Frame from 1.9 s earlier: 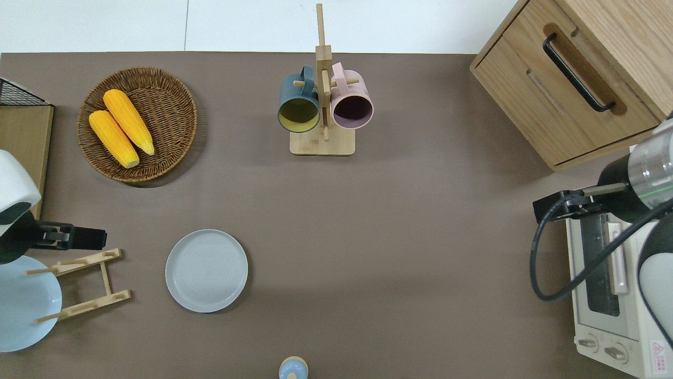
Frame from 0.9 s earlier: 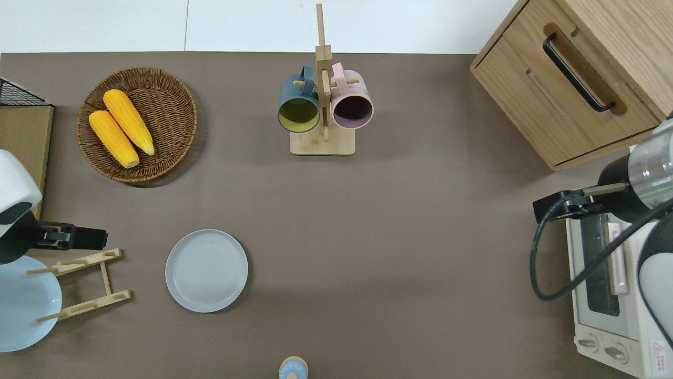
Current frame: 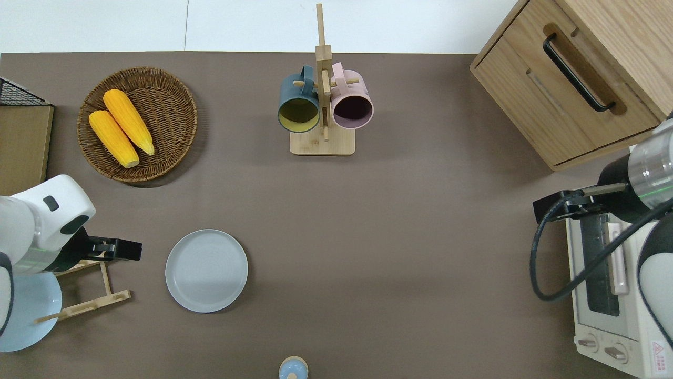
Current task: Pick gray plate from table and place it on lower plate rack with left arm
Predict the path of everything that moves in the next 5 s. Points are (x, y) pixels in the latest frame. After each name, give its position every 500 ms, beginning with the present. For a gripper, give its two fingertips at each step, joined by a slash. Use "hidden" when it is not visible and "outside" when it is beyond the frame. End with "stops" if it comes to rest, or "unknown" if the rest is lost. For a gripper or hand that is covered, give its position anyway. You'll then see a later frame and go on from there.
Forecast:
gray plate: (207, 271) (207, 271) (207, 271) (207, 271) (207, 271) (208, 271) (208, 269) (205, 266) (195, 258) (184, 256) (148, 266)
left gripper: (139, 251)/(142, 252) (162, 264)/(166, 264) (173, 269)/(176, 270) (182, 274)/(185, 274) (184, 275)/(186, 275) (182, 274)/(184, 274) (181, 272)/(182, 272) (176, 267)/(177, 268) (160, 256)/(161, 256) (143, 252)/(144, 253) (115, 259)/(116, 260)

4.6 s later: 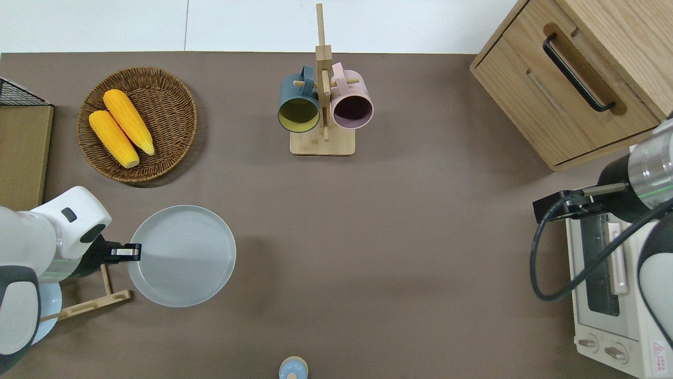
gray plate: (182, 256) (139, 269) (96, 282) (63, 289) (53, 290) hidden hidden (74, 292) (74, 287) stops
left gripper: (140, 252)/(141, 253) (109, 261)/(110, 262) (78, 271)/(79, 272) (53, 269)/(54, 271) (53, 263)/(54, 264) (74, 263)/(75, 264) (83, 263)/(84, 264) (85, 261)/(86, 262) (87, 255)/(88, 256) (93, 249)/(97, 252) (109, 251)/(116, 254)

